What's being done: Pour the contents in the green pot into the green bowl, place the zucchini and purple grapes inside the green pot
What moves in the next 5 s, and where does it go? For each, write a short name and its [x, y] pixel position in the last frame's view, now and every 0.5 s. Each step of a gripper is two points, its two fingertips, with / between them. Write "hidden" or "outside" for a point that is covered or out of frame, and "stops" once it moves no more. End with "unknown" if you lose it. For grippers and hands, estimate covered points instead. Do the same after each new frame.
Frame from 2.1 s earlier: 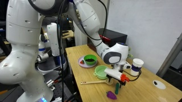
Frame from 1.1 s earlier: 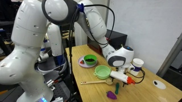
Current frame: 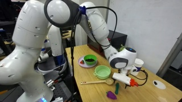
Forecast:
dark green toy zucchini: [117, 88] [118, 88] [118, 87] [117, 79] [115, 68] [112, 59] [104, 61] [99, 65] [100, 71] [103, 72] [103, 73]
gripper: [125, 88]/[115, 83] [122, 88]/[114, 84] [120, 87]/[117, 86] [123, 77]/[120, 76] [121, 63]/[118, 62] [113, 58]/[110, 57] [104, 60]/[101, 59] [101, 64]/[99, 64] [102, 70]/[100, 70] [105, 72]/[102, 71] [111, 67]/[104, 66]

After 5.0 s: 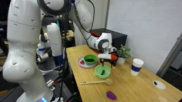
gripper: [111, 67]/[104, 66] [117, 63]/[108, 62] [125, 70]/[114, 69] [121, 75]/[110, 73] [113, 73]/[102, 72] [110, 73]/[100, 73] [110, 73]/[100, 73] [110, 71]/[100, 73] [109, 74]/[100, 77] [111, 78]/[103, 84] [109, 84]/[102, 92]

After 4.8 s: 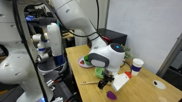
purple toy grapes: [111, 95] [111, 95] [111, 95] [112, 96] [112, 96] [112, 96] [112, 96] [113, 96] [116, 91] [118, 79] [115, 69]
gripper: [110, 82]/[102, 89] [110, 83]/[103, 90] [111, 81]/[105, 89] [114, 87]/[108, 95] [115, 88]/[109, 97] [115, 90]/[110, 99] [114, 91]/[110, 99] [114, 93]/[111, 98] [117, 91]/[114, 95] [121, 76]/[117, 80] [117, 68]/[112, 70]

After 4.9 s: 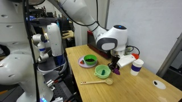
purple toy grapes: [115, 71] [112, 65] [107, 64] [103, 66] [101, 69] [102, 71] [103, 71] [103, 71] [103, 71] [105, 72] [106, 73]
gripper: [118, 70]/[114, 72] [115, 64]/[110, 66] [110, 63]/[105, 64] [105, 66]/[100, 66] [102, 68]/[98, 68] [103, 70]/[99, 70] [105, 70]/[100, 70] [105, 70]/[101, 70] [105, 70]/[101, 70] [107, 70]/[99, 70] [109, 68]/[101, 68]

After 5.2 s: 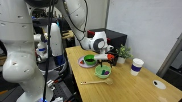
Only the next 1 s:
gripper: [111, 67]/[102, 67] [113, 62]/[103, 61] [108, 54]/[99, 52]

